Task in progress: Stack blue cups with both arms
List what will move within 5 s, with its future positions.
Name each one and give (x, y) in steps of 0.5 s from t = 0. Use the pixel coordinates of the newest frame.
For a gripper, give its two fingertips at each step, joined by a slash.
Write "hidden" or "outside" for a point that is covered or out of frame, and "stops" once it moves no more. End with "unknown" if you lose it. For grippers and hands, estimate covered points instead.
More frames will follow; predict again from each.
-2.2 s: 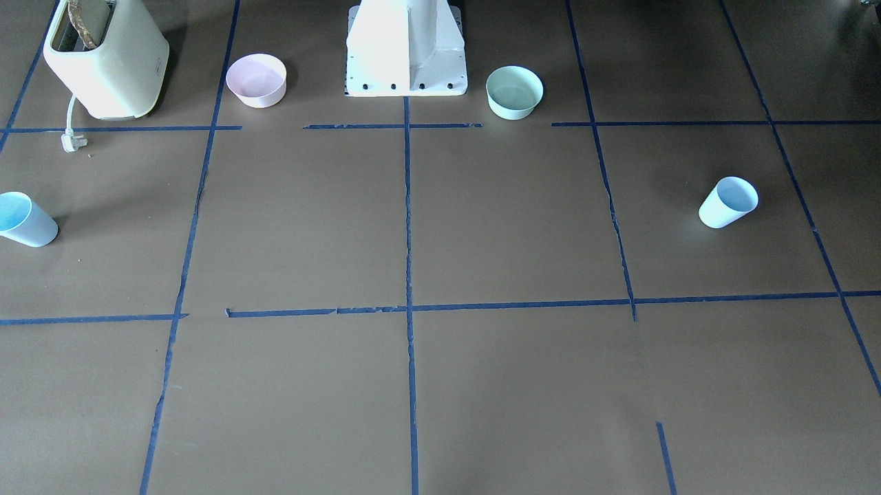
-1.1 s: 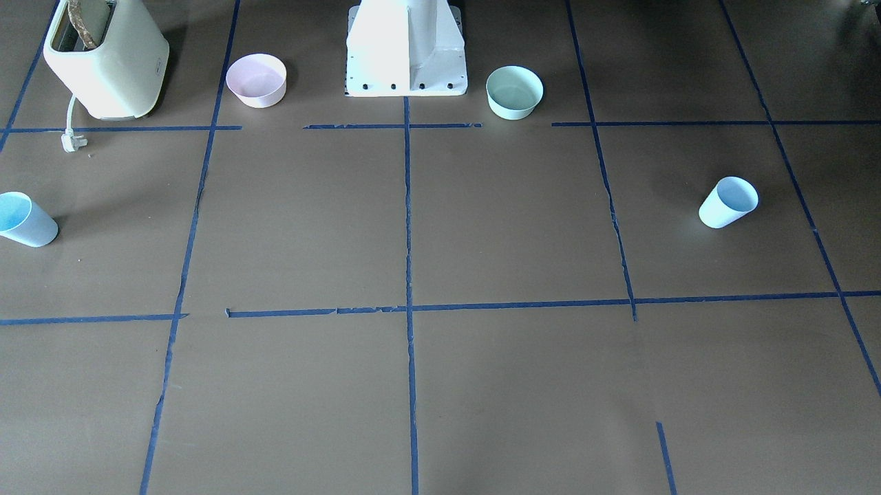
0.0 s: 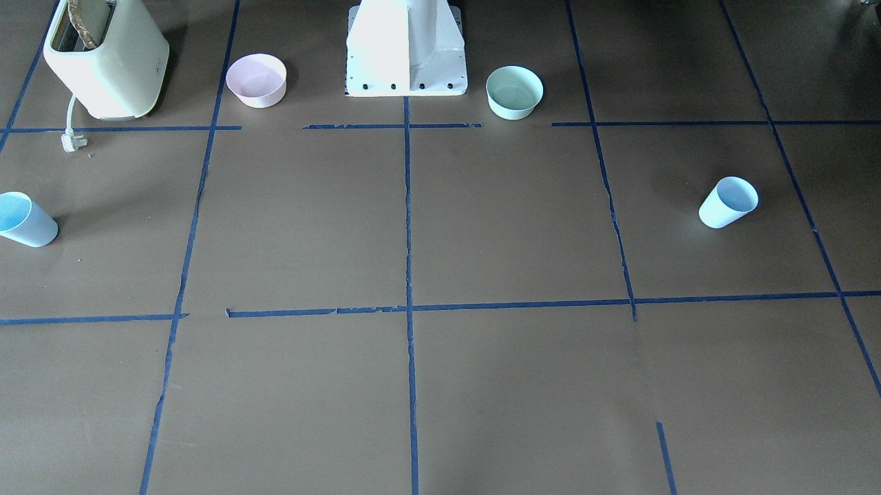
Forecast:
pale blue cup: (728, 202) (728, 202) (727, 202) (724, 203) (721, 203) (650, 208) (512, 217) (435, 220) (411, 218) stops
robot's left gripper: outside outside/(837, 194) (812, 199)/(768, 198) (775, 194)/(734, 193) (756, 196)/(726, 195) (708, 221)/(707, 221) (548, 224)/(546, 224) (432, 219)/(431, 219) (426, 217)/(425, 217) (430, 215)/(421, 215) (467, 203)/(419, 199)

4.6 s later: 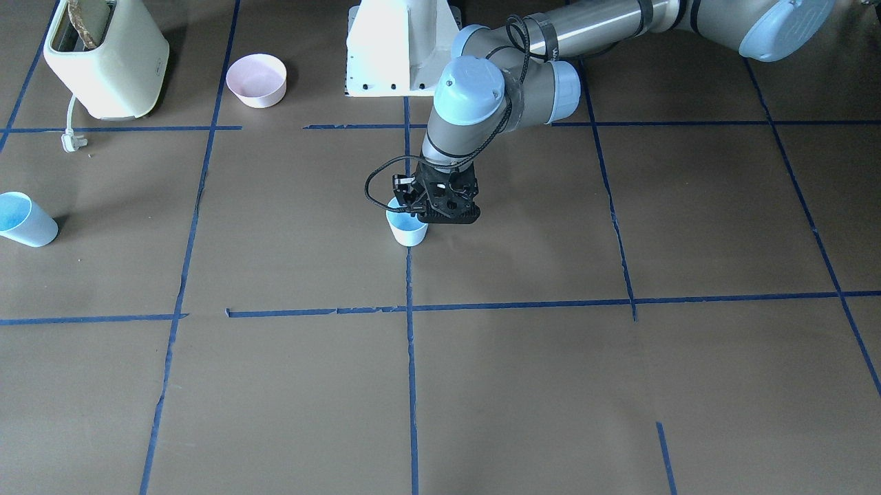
blue cup: (25, 220) (25, 220) (25, 220) (25, 220) (58, 217) (151, 208) (245, 199) (314, 193) (361, 189) (407, 186) (408, 199)
robot's left gripper: (433, 213)/(416, 213) (484, 203)/(433, 199) (517, 207)/(465, 203) (520, 205)/(467, 202) (521, 203)/(468, 199) (555, 203)/(503, 199) (643, 206)/(592, 199) (675, 208)/(625, 201) stops
robot's right gripper: outside outside (5, 218)/outside (14, 220)/outside (20, 222)/(1, 224) (33, 218)/(31, 218) (181, 207)/(179, 208) (351, 179)/(349, 178) (390, 176)/(389, 175) (392, 182)/(390, 181) (392, 184)/(390, 184)

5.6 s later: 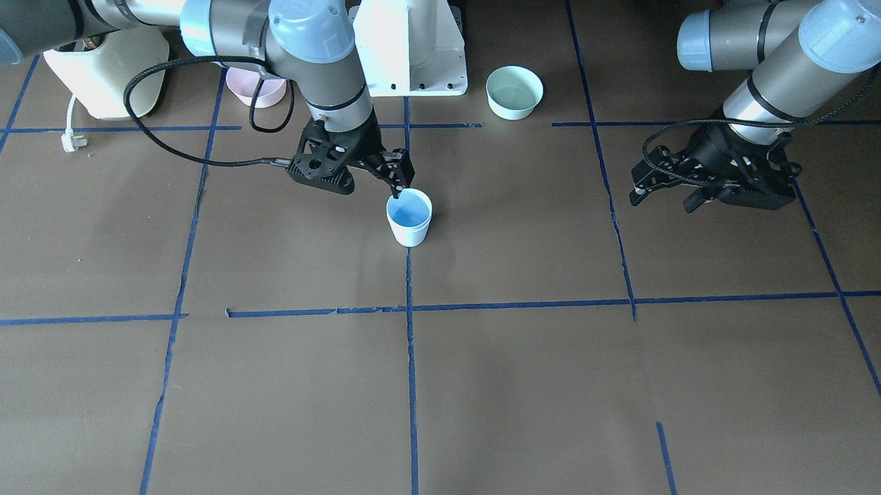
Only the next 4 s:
robot's left gripper: (682, 209)/(632, 202) (794, 226)/(740, 214) outside outside outside outside outside outside outside
robot's right gripper: (396, 193)/(350, 181) (242, 219)/(187, 215) (13, 208)/outside outside outside outside stops

